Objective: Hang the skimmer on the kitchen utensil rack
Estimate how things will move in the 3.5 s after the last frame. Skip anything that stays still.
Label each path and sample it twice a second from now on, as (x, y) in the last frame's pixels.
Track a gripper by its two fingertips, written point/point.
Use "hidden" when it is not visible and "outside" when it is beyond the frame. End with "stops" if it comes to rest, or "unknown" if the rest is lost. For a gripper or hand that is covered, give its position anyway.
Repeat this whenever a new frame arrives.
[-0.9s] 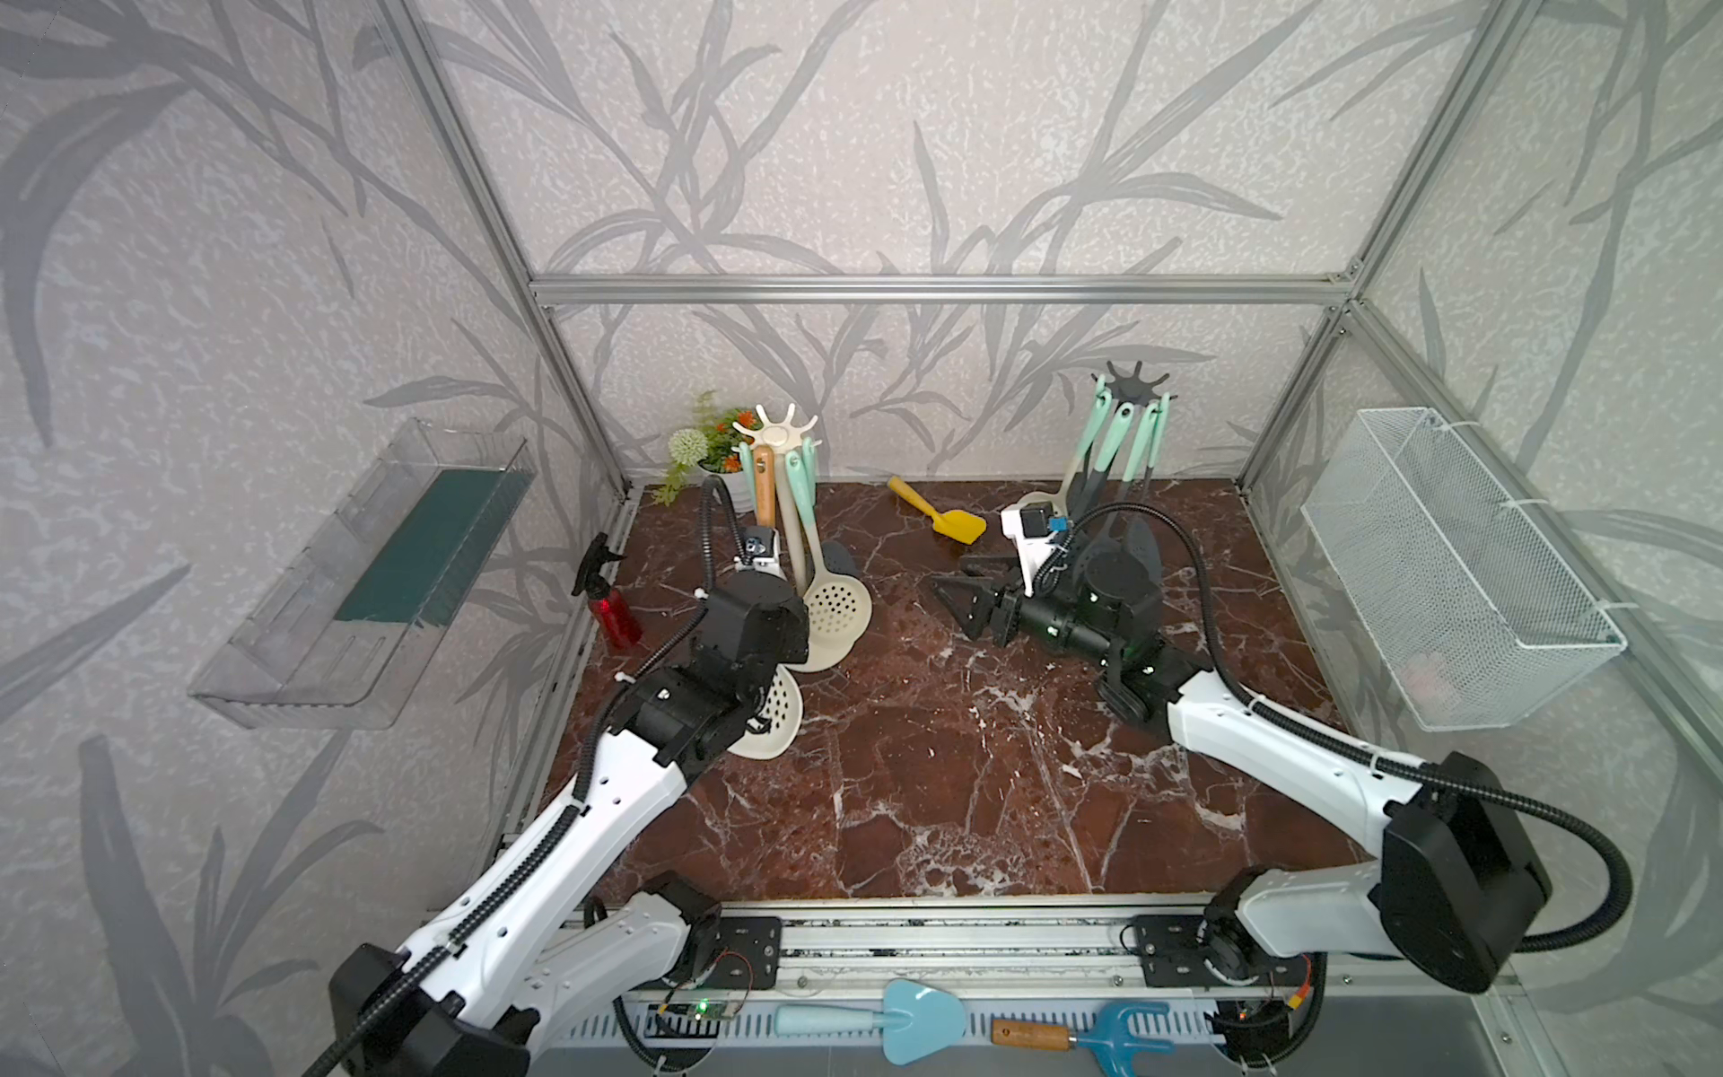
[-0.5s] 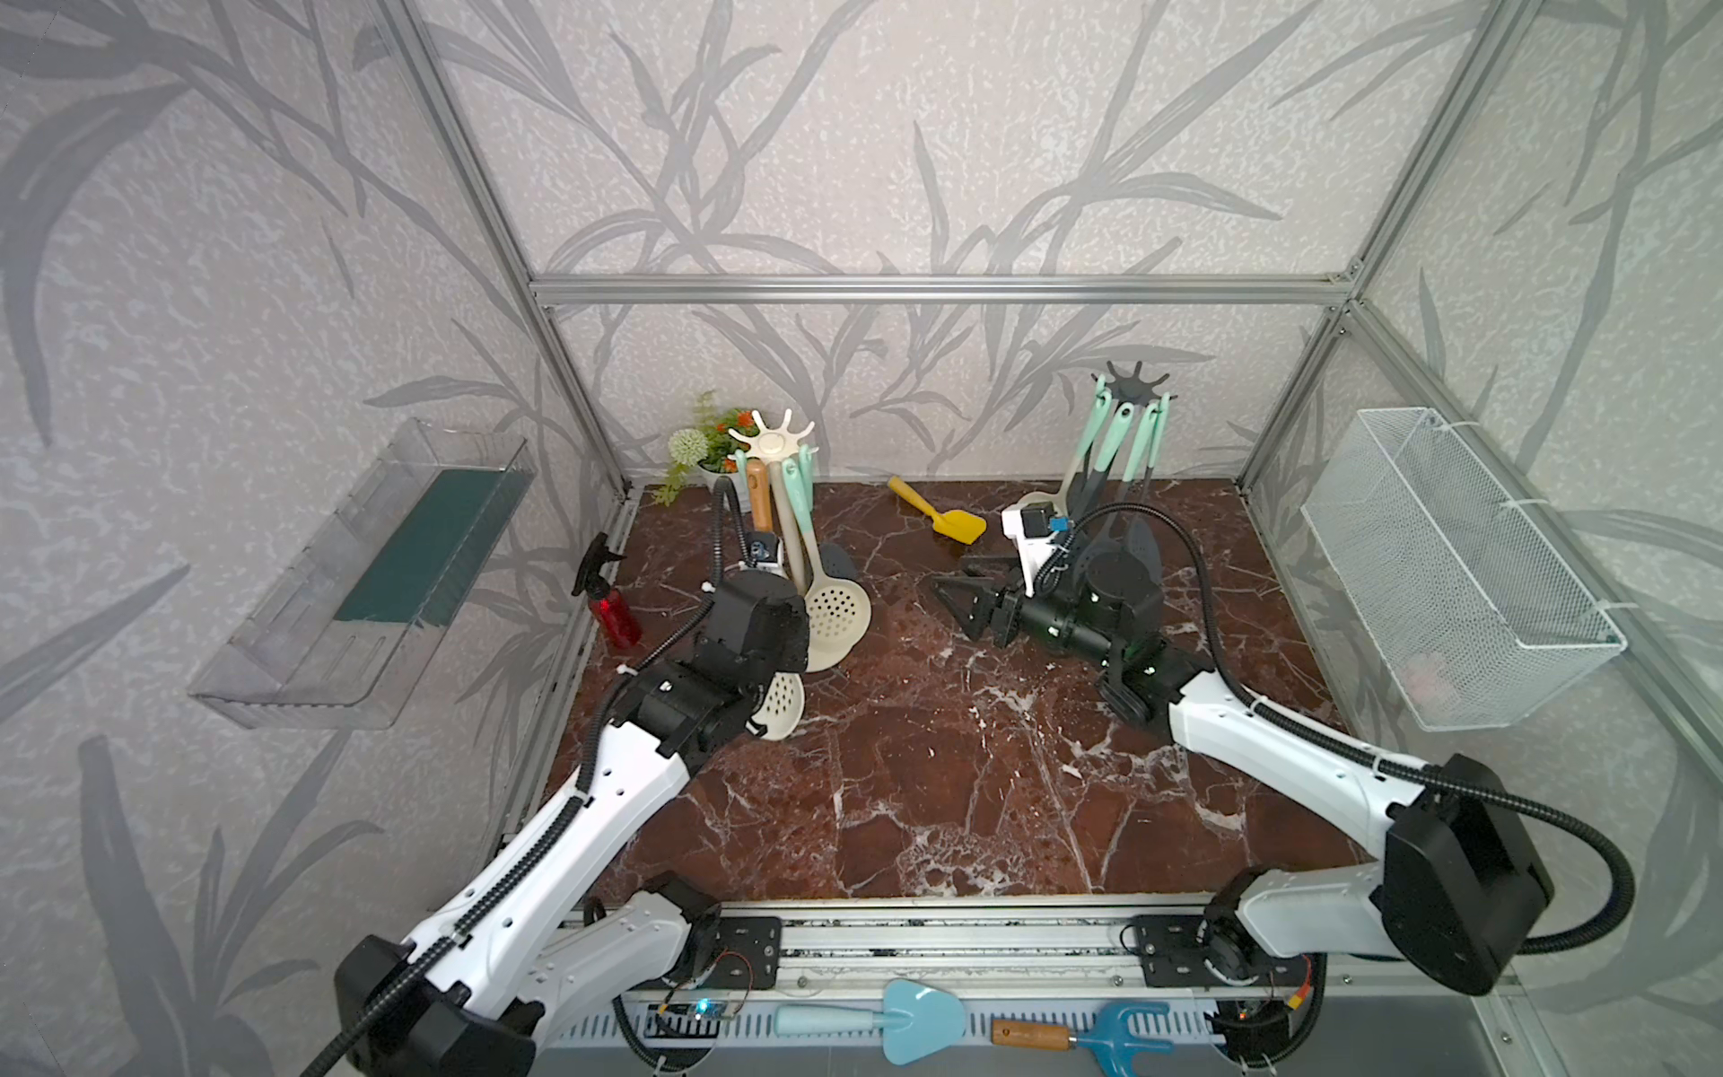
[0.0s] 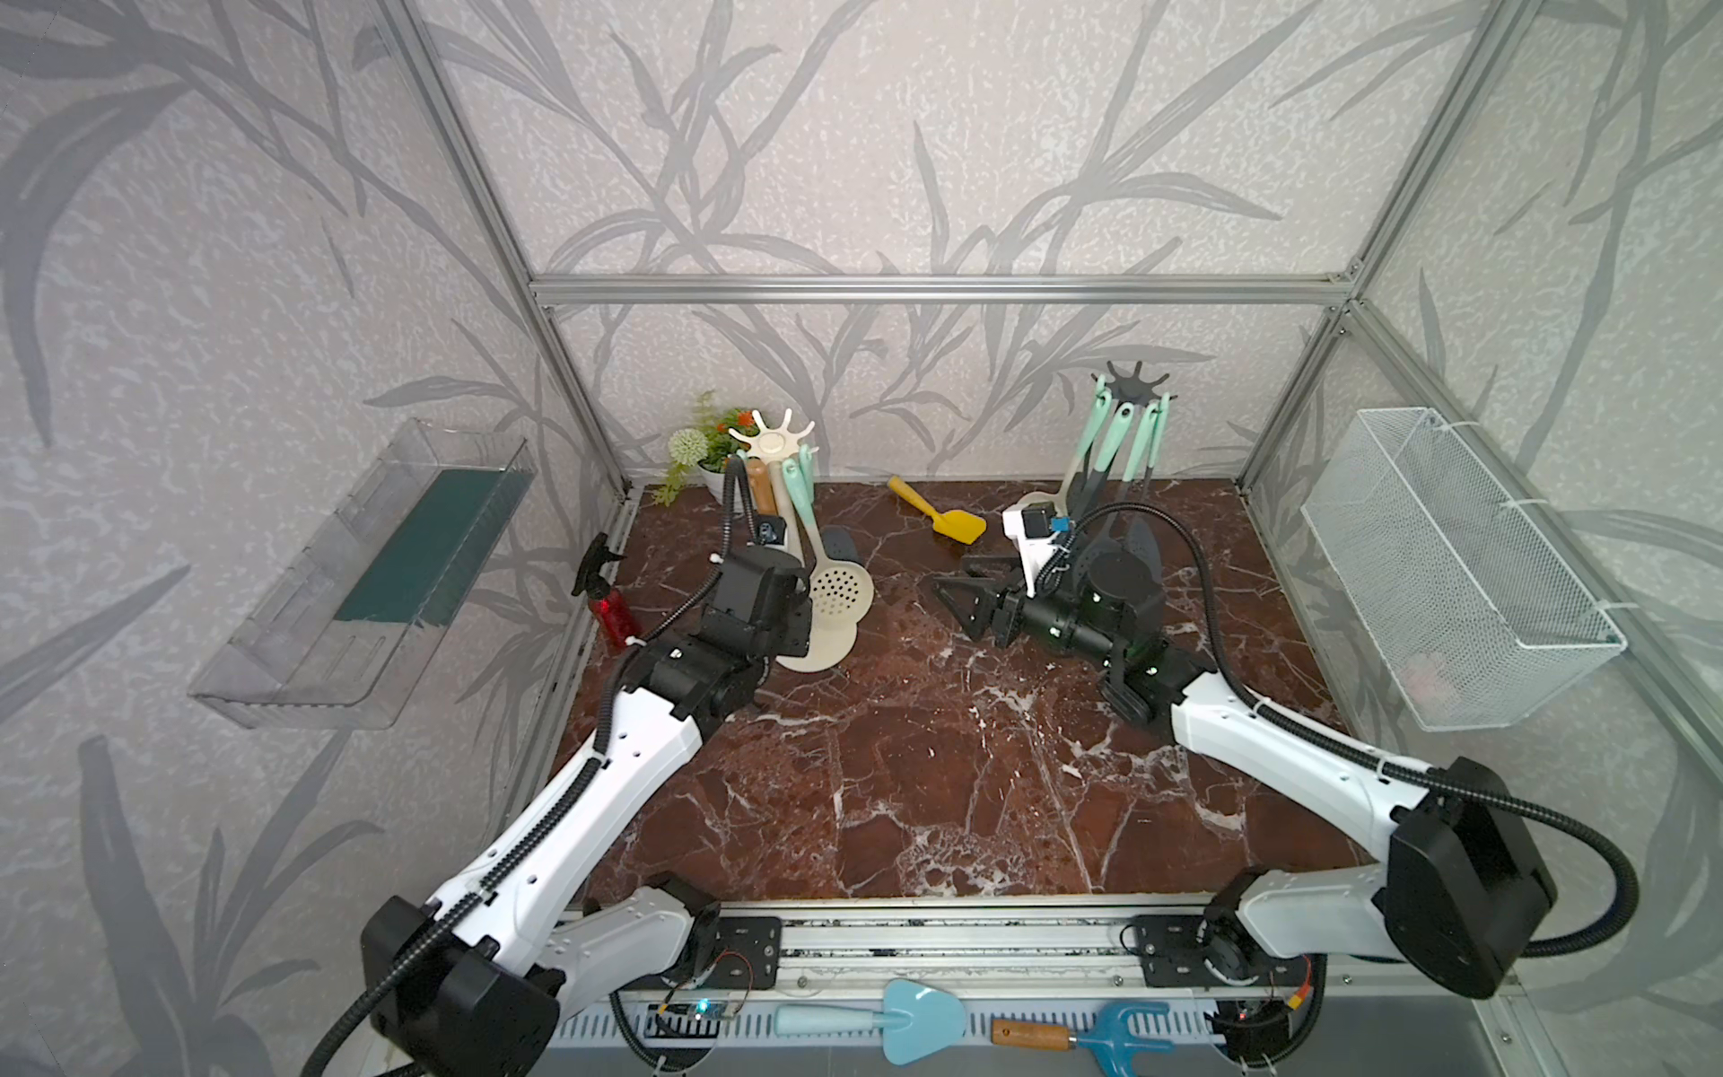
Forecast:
robot's left gripper: (773, 596)/(784, 597) (783, 531)/(783, 531) (776, 503)/(777, 503) (660, 564)/(714, 557) (685, 613)/(742, 606) (682, 650)/(736, 640) stops
robot's right gripper: (934, 585)/(961, 564) (935, 585)/(961, 564) (939, 581)/(966, 559) (959, 589)/(991, 563) (1053, 618)/(1113, 600) (1089, 647)/(1150, 630) (1131, 640)/(1191, 636) (1109, 618)/(1167, 612)

